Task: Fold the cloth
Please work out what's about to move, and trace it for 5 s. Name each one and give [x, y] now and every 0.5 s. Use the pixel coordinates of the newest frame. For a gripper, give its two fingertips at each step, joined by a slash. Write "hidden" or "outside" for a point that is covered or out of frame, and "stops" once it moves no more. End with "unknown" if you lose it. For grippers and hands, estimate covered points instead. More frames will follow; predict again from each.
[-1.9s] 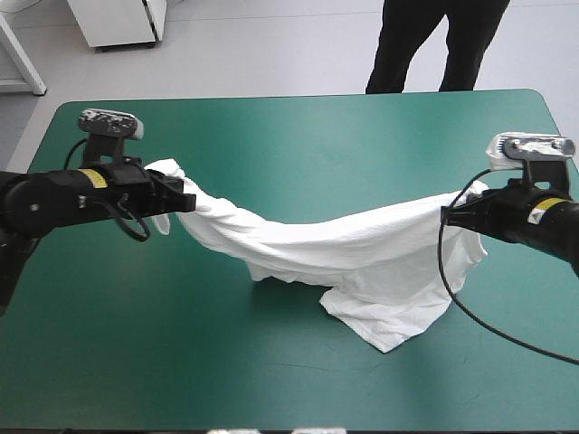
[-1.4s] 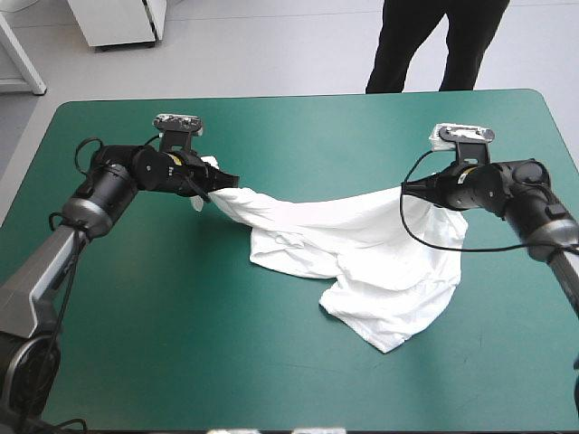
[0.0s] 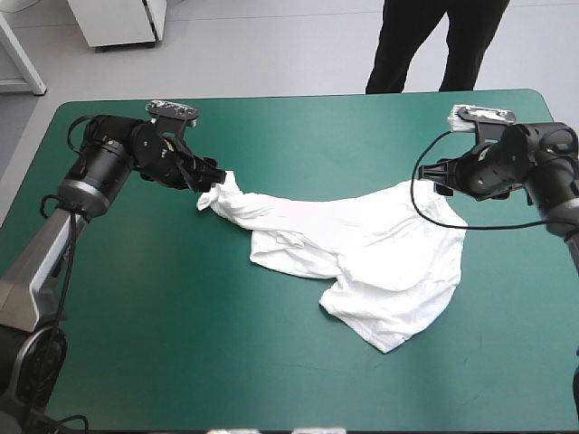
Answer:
white T-shirt: [362, 247] [362, 247] [362, 247] [362, 247] [362, 247] [362, 247] [362, 246] [334, 234] [313, 221] [302, 209] [297, 205]
left gripper: [197, 192]/[219, 179] [203, 196]/[221, 186] [210, 200]/[223, 194] [215, 203]/[224, 199] [219, 203]/[223, 201] [219, 203]/[223, 202] [219, 203]/[223, 202] [205, 173]/[208, 170] [195, 153]/[199, 149] outside outside
right gripper: [441, 193]/[464, 189] [447, 195]/[471, 191] [454, 197]/[479, 193] [440, 230]/[465, 224] [392, 312]/[417, 301] [377, 354]/[373, 325] [373, 336]/[372, 328] [406, 282]/[408, 276] [428, 248]/[432, 242] outside outside

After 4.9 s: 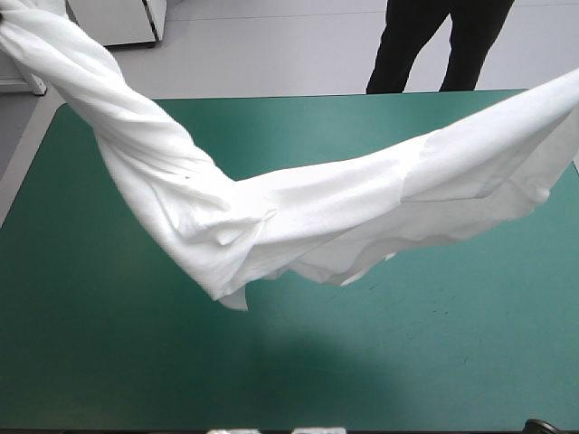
white T-shirt: [294, 199] [309, 229] [322, 247] [330, 247] [338, 246] stops
left gripper: outside outside [171, 151]/[175, 147] [199, 162]/[203, 158] [228, 172]/[232, 169] [215, 174]/[235, 164] [207, 195]/[231, 180] [210, 245]/[235, 229] [216, 275]/[238, 264] [221, 305]/[241, 298] [228, 313]/[238, 310]
right gripper: outside outside [467, 188]/[472, 182] [451, 182]/[455, 178] [434, 175]/[438, 173] [431, 176]/[461, 176] [455, 186]/[485, 185] [470, 204]/[499, 201] [472, 205]/[501, 202] [473, 206]/[502, 203] [464, 216]/[494, 216]

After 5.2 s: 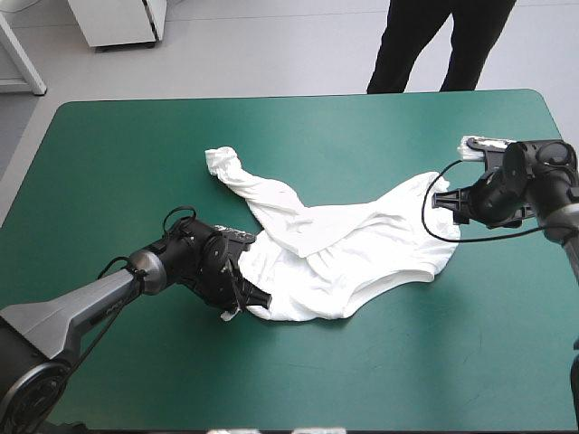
white T-shirt: [338, 246] [338, 246] [338, 246] [334, 229] [326, 201] [305, 185] [309, 196] [342, 225] [349, 244] [347, 251] [347, 251]
left gripper: [231, 312]/[235, 309] [231, 312]/[235, 309] [231, 312]/[235, 309] [205, 250]/[208, 246] [161, 147]/[164, 141] [73, 31]/[77, 28] outside [221, 79]/[225, 74] [233, 113]/[238, 110] [248, 154]/[253, 151] [234, 137]/[255, 127]
right gripper: [460, 222]/[489, 222] [443, 238]/[474, 239] [449, 239]/[461, 240] [471, 202]/[475, 199] [503, 140]/[507, 133] outside outside [449, 79]/[453, 76] [425, 112]/[430, 111] [414, 136]/[420, 136] [409, 135]/[437, 139]

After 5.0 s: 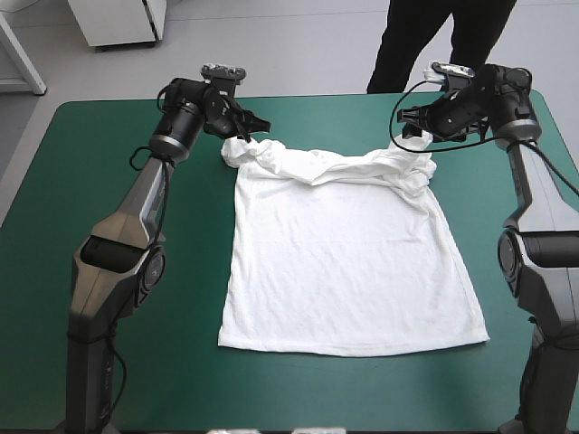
left gripper: [235, 139]/[256, 129] [210, 106]/[228, 83] [187, 201]/[205, 177] [184, 272]/[207, 247] [200, 310]/[226, 291] [219, 332]/[239, 321] [227, 331]/[234, 327] [228, 331]/[233, 328] [227, 325]/[232, 322] [226, 315]/[230, 312] [224, 306]/[229, 302]
right gripper: [407, 136]/[435, 139] [436, 130]/[465, 131] [472, 215]/[482, 192] [489, 262]/[492, 227] [492, 271]/[495, 235] [492, 274]/[495, 239] [485, 285]/[490, 252] [471, 312]/[487, 295] [466, 315]/[482, 306] [466, 304]/[477, 297] [467, 292]/[471, 289]

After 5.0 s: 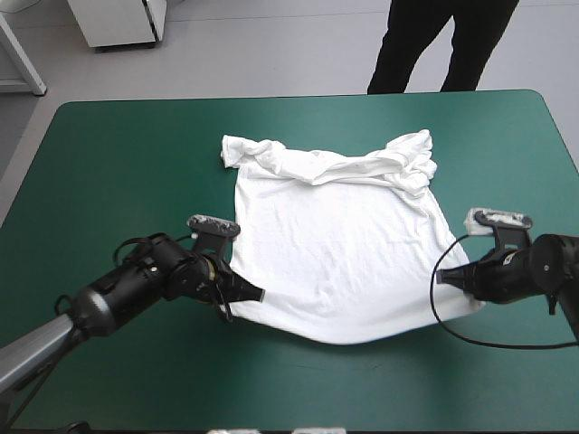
white T-shirt: [343, 241] [344, 186] [330, 147] [318, 144] [316, 131] [319, 99] [322, 93] [323, 131] [319, 186] [319, 225] [322, 241]
left gripper: [224, 305]/[229, 301] [195, 155]/[199, 149] [133, 10]/[136, 4] [41, 0]/[46, 0] outside outside [224, 39]/[229, 39] [224, 123]/[229, 121] [206, 229]/[211, 226] [195, 304]/[200, 300] [193, 347]/[201, 325]
right gripper: [467, 291]/[470, 288] [501, 169]/[505, 163] [555, 56]/[560, 47] outside outside outside [439, 58]/[444, 55] [428, 150]/[433, 148] [434, 232]/[437, 229] [445, 295]/[449, 291] [452, 330]/[451, 308]

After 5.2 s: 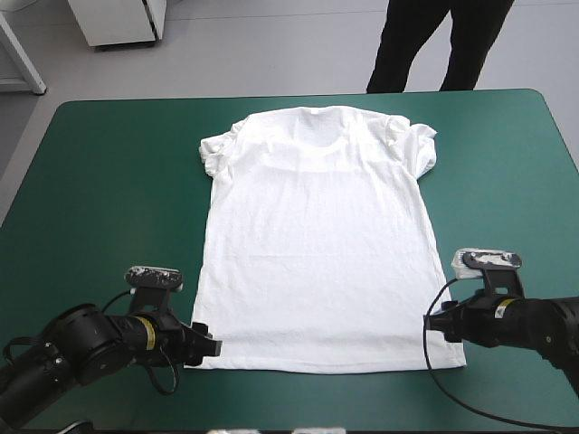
white T-shirt: [322, 243] [322, 243] [322, 243] [322, 243] [322, 243] [322, 243] [322, 243] [322, 243] [321, 236] [319, 210] [317, 188]
left gripper: [193, 361]/[204, 327] [179, 254]/[188, 224] [194, 182]/[217, 168] [193, 196]/[223, 191] [197, 207]/[224, 208] [210, 205]/[214, 204] [210, 205]/[214, 204] [210, 205]/[214, 204] [204, 191]/[209, 190] [186, 145]/[191, 143] [170, 105]/[175, 101]
right gripper: [451, 338]/[447, 306] [454, 263]/[453, 230] [446, 219]/[450, 188] [446, 219]/[450, 189] [443, 218]/[451, 191] [434, 207]/[456, 195] [422, 183]/[450, 188] [412, 197]/[426, 198] [411, 195]/[415, 194] [431, 159]/[436, 157] [450, 127]/[454, 124]

